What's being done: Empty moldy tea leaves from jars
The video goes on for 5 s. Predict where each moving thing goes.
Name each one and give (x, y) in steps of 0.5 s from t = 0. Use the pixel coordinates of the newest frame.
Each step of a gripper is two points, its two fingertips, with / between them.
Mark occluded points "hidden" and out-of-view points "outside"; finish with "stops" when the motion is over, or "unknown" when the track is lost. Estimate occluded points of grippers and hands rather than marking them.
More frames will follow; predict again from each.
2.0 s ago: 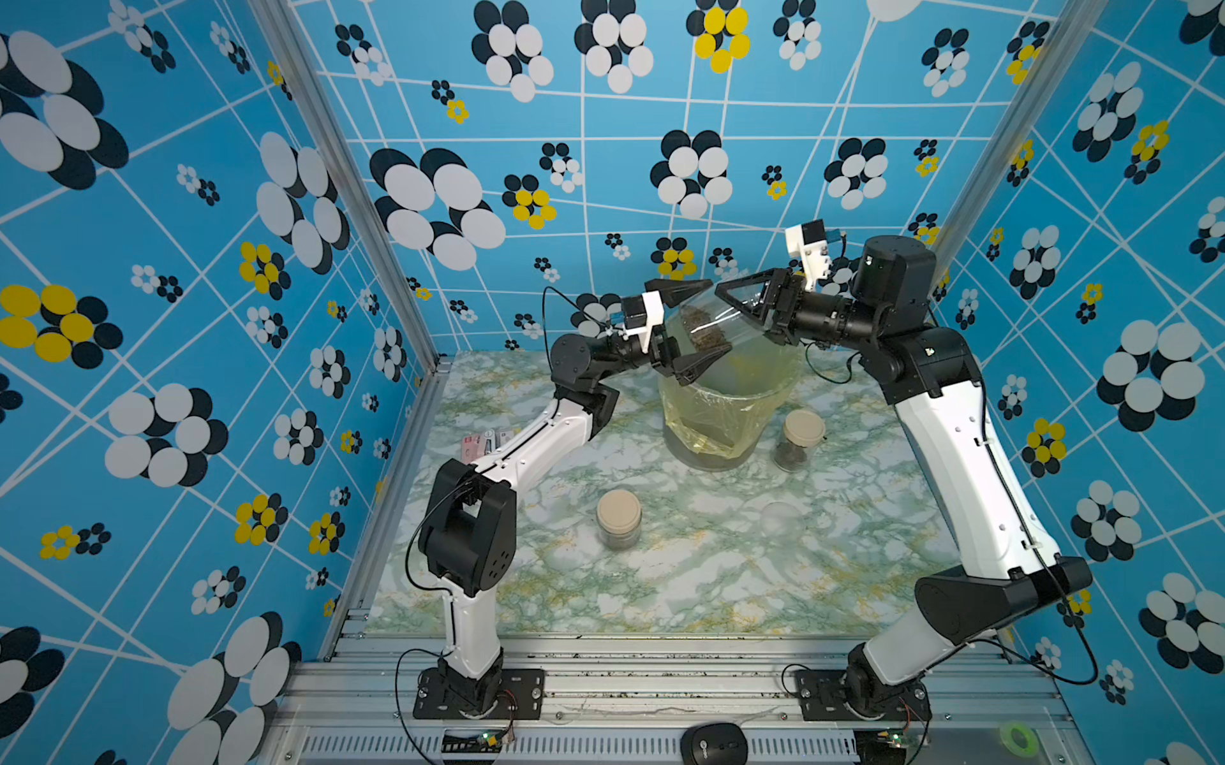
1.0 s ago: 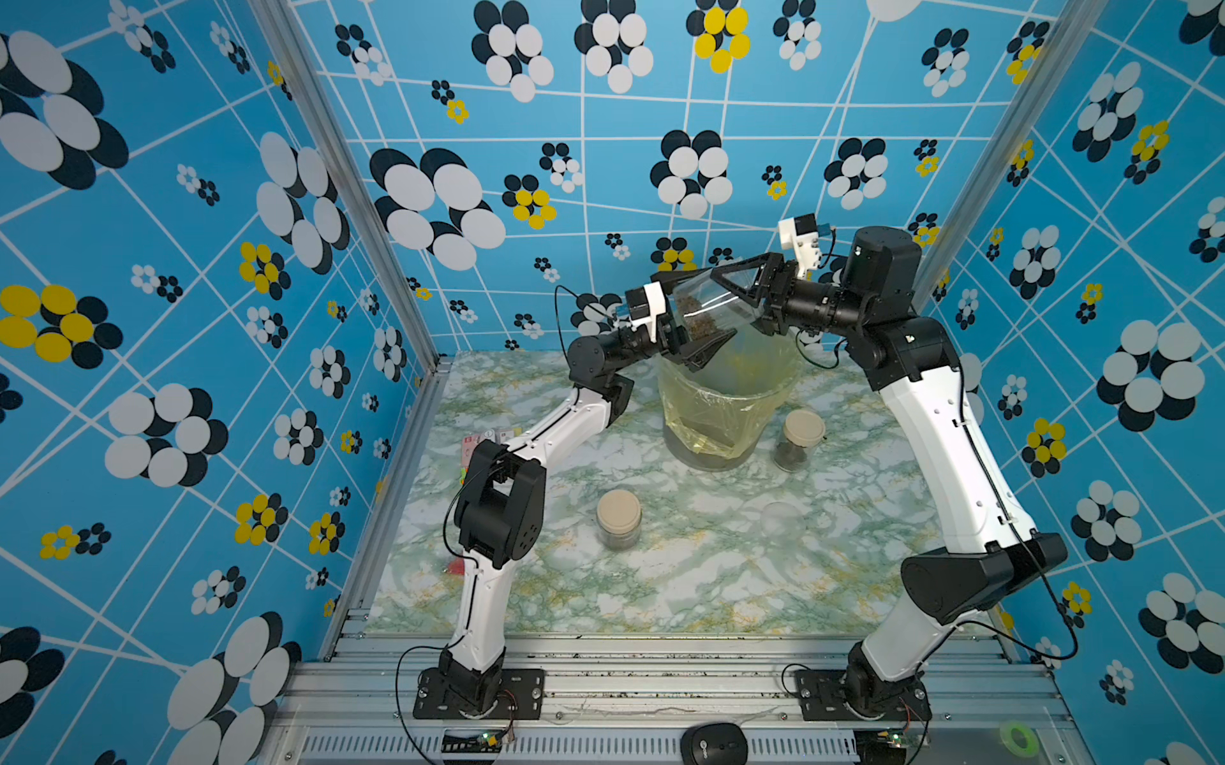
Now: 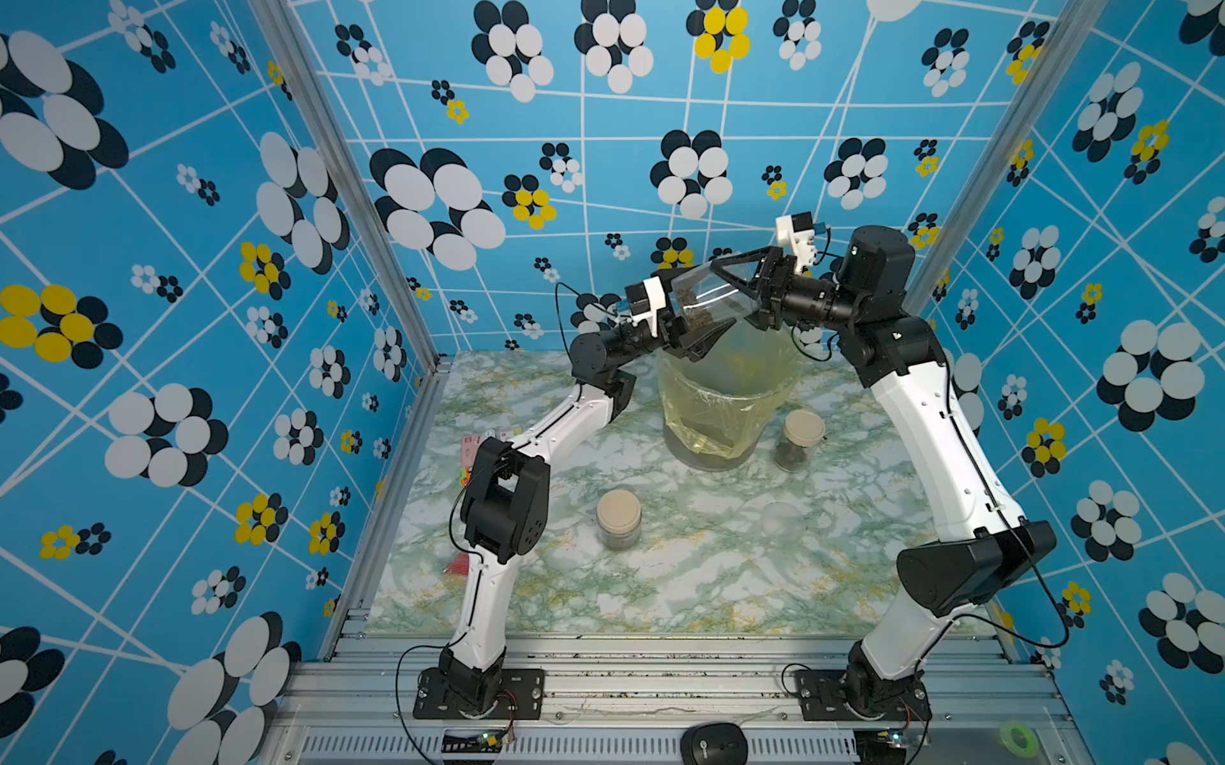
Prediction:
clear lidless jar: (714, 298) (712, 296) (712, 296) (719, 296) (726, 301) (721, 311) (718, 350) (722, 342) (719, 335) stops
robot's left gripper: (715, 267)/(734, 318) (712, 260)/(735, 317) (713, 262)/(733, 311) (721, 267)/(741, 313) (723, 274)/(744, 314) (711, 290)/(736, 324) (712, 330)/(737, 366) (712, 317)/(741, 350) (708, 315)/(739, 342) (704, 316)/(735, 337) (703, 323)/(734, 345)
robot's right gripper: (712, 267)/(718, 292) (711, 266)/(716, 292) (712, 264)/(716, 290) (720, 273)/(725, 303) (779, 318)/(788, 345) (785, 359)/(801, 382) (786, 374)/(806, 395) stops

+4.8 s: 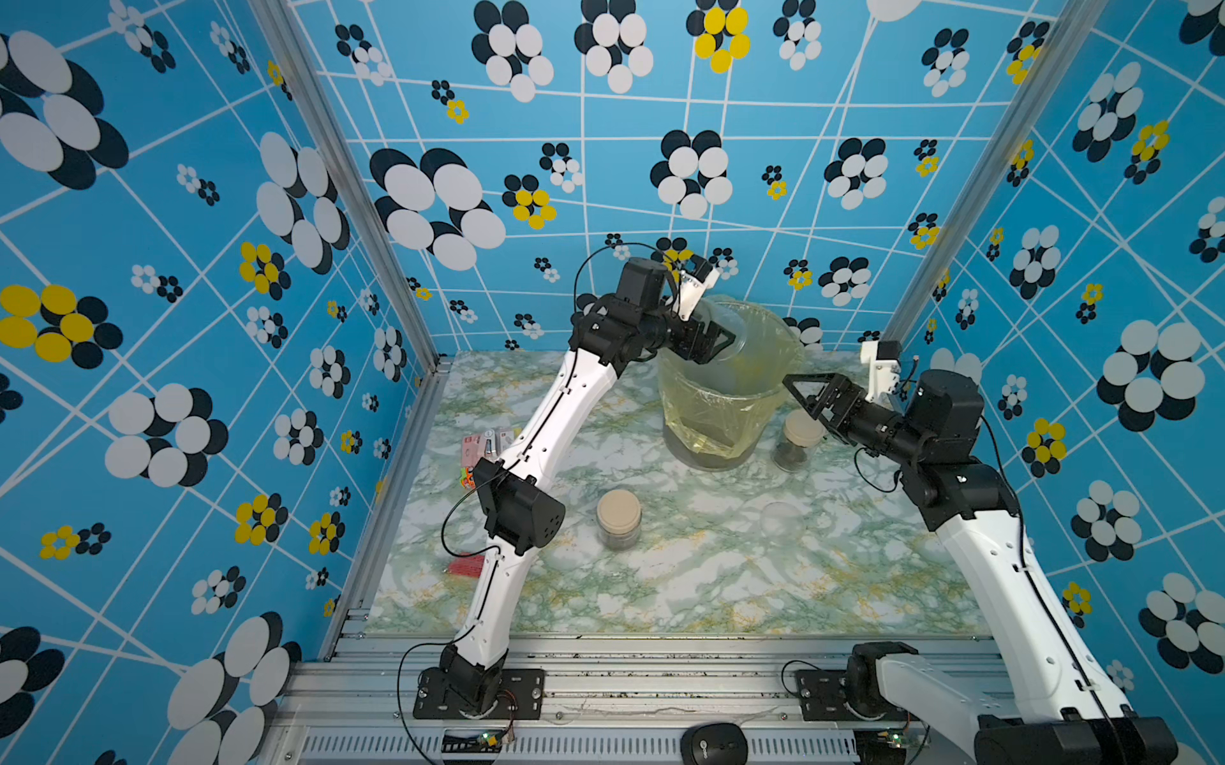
clear lidless jar: (712, 329) (712, 340) (718, 350) (721, 345) (723, 318) (738, 309) (751, 313) (750, 314) (754, 321) (761, 370) (754, 423)
robot's left gripper: (702, 319)/(733, 338) (699, 323)/(731, 349) (708, 331)/(737, 362) (713, 332)/(744, 362) (714, 294)/(749, 321) (727, 283)/(763, 314) (746, 294)/(779, 328) (744, 294)/(778, 327) (742, 301)/(780, 341) (708, 337)/(743, 381) (664, 333)/(708, 373)
robot's right gripper: (786, 379)/(806, 399) (785, 379)/(806, 399) (785, 379)/(806, 400) (786, 377)/(805, 399) (797, 337)/(795, 371) (791, 311)/(785, 347) (775, 288)/(771, 322) (770, 286)/(767, 317) (769, 292)/(769, 322) (778, 331)/(786, 356) (785, 407)/(806, 424)

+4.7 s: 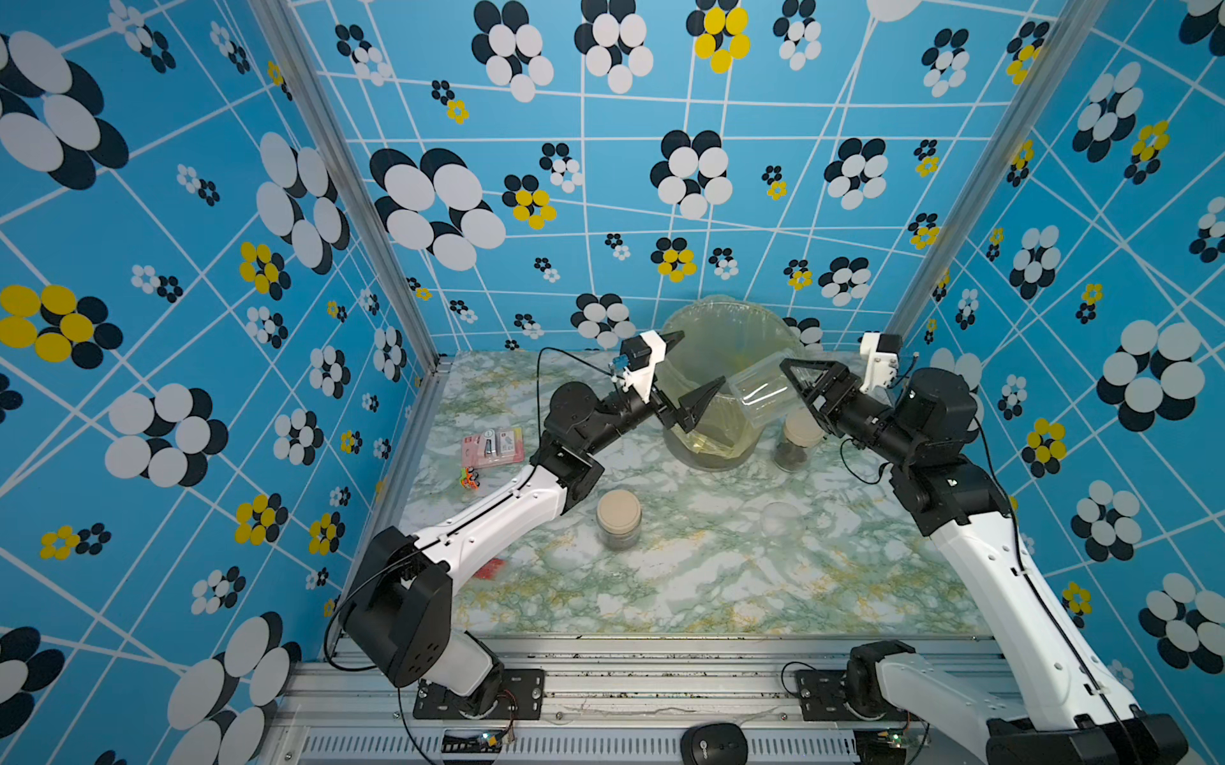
clear lidless jar: (764, 390) (747, 446) (731, 501) stops
robot's left gripper: (684, 334)/(723, 378) (654, 331)/(700, 367) (618, 335)/(672, 362) (599, 354)/(654, 379) (594, 362)/(649, 387) (588, 367)/(644, 391) (562, 389)/(619, 410) (522, 419)/(582, 446) (521, 437)/(579, 467) stops
robot's right gripper: (783, 362)/(796, 383) (784, 435)/(810, 448) (744, 497)/(778, 497) (714, 503)/(749, 493) (706, 503)/(747, 488) (710, 500)/(753, 483) (676, 497)/(714, 466) (632, 513)/(663, 477) (609, 528)/(637, 491) (604, 533)/(631, 497) (606, 529)/(629, 497)

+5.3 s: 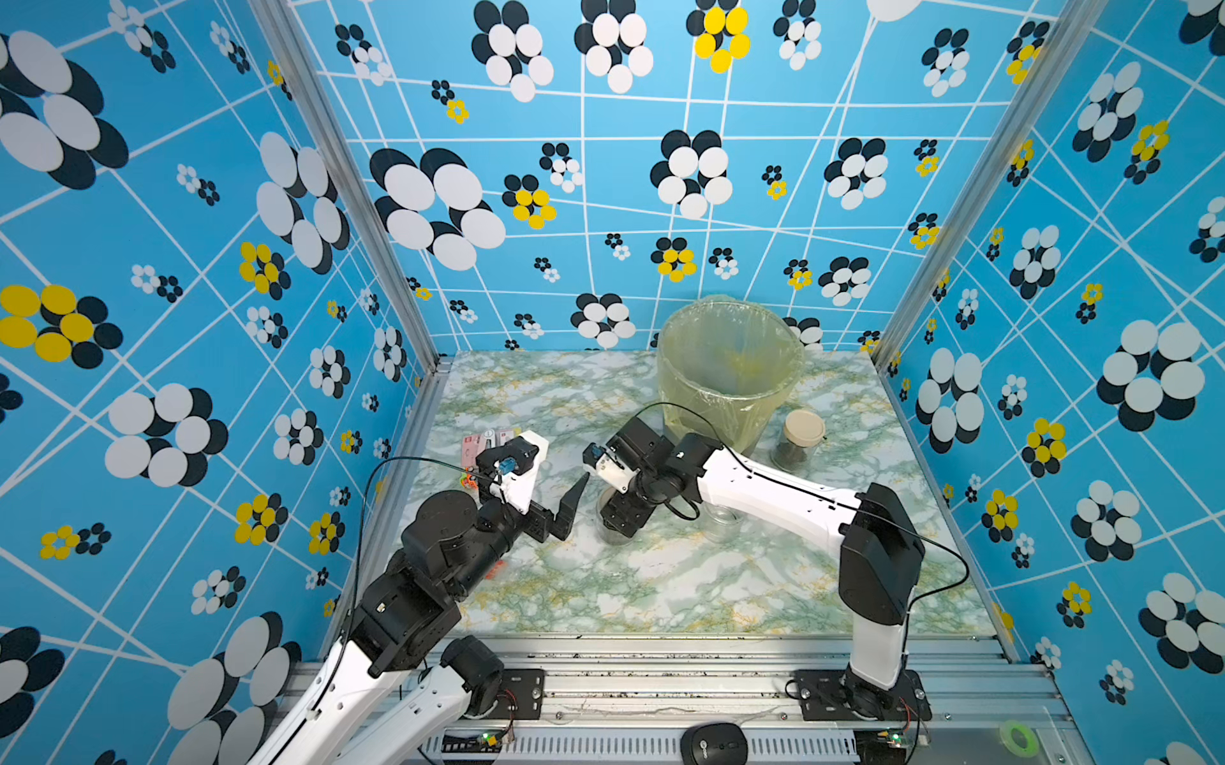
clear jar with beige lid: (618, 513) (636, 463) (681, 427) (716, 395) (706, 383) (699, 375) stops
robot's left gripper: (532, 441)/(588, 474) (579, 415)/(624, 462) (646, 369)/(676, 426) (671, 366)/(695, 425) (692, 355)/(712, 412) (701, 354)/(717, 404) (701, 356)/(717, 406) (699, 355)/(715, 408) (689, 345)/(709, 396) stops
robot's right gripper: (607, 524)/(630, 492) (629, 469)/(659, 440) (689, 424)/(726, 404) (720, 386)/(756, 379) (707, 369)/(739, 369) (706, 363)/(736, 364) stops

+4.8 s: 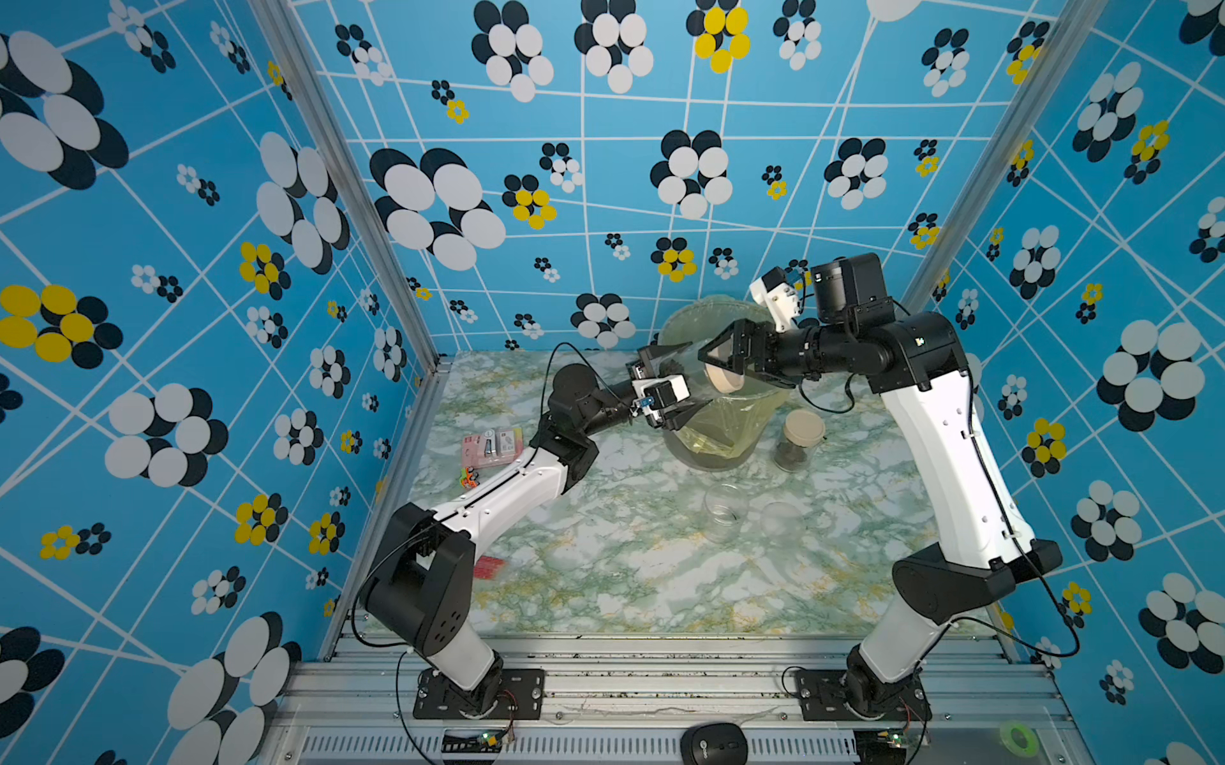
robot's right gripper: (701, 355)/(738, 368) (703, 362)/(738, 375) (706, 361)/(739, 374) (708, 361)/(737, 373) (710, 361)/(737, 371) (702, 359)/(722, 361) (704, 358)/(719, 349) (704, 356)/(715, 343) (721, 355)/(732, 353) (735, 353)/(754, 372) (735, 351)/(756, 378)

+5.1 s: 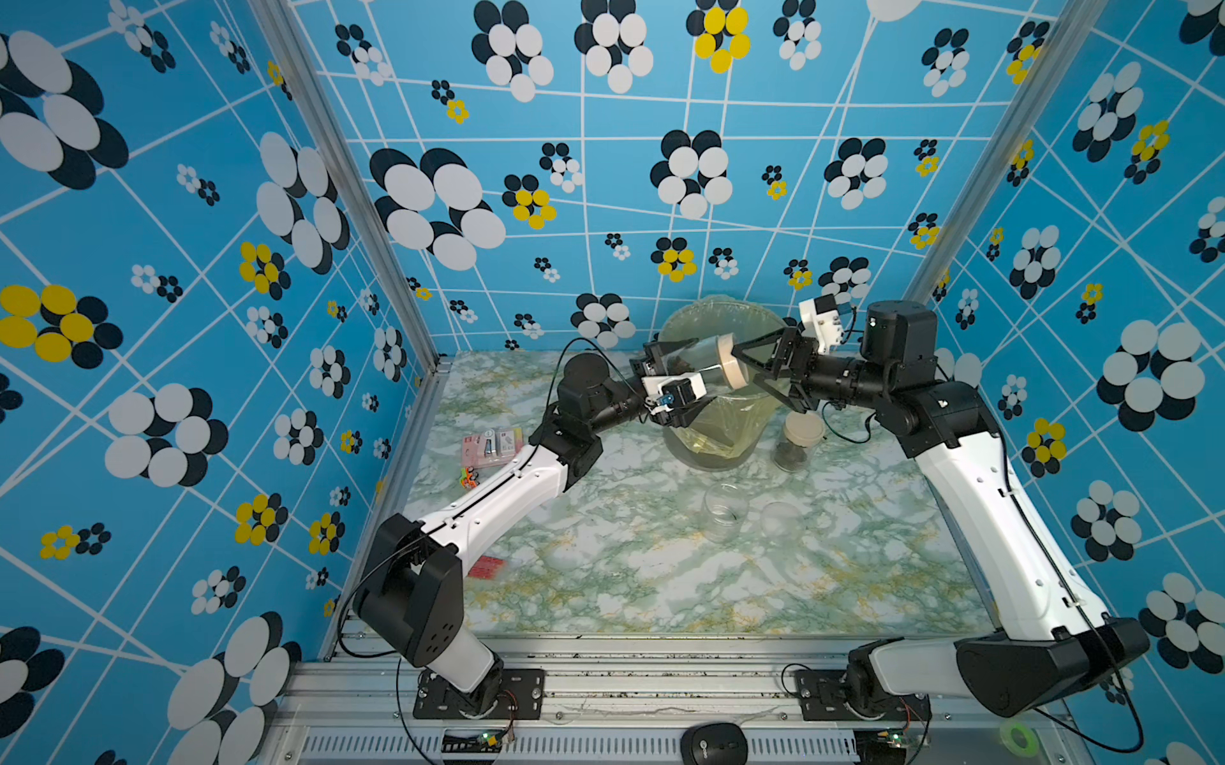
clear jar with beige lid: (701, 369) (704, 370) (707, 372) (710, 373) (707, 371) (705, 367) (702, 360) (700, 350) (698, 343) (695, 346) (704, 360)
robot's right gripper: (734, 351)/(755, 378) (732, 353)/(751, 379) (730, 351)/(748, 376) (731, 350)/(747, 373) (730, 355)/(745, 370) (729, 356)/(742, 359) (725, 353)/(736, 345) (724, 348)/(733, 337) (722, 350)/(732, 340) (736, 344)/(752, 351) (740, 335)/(756, 361)

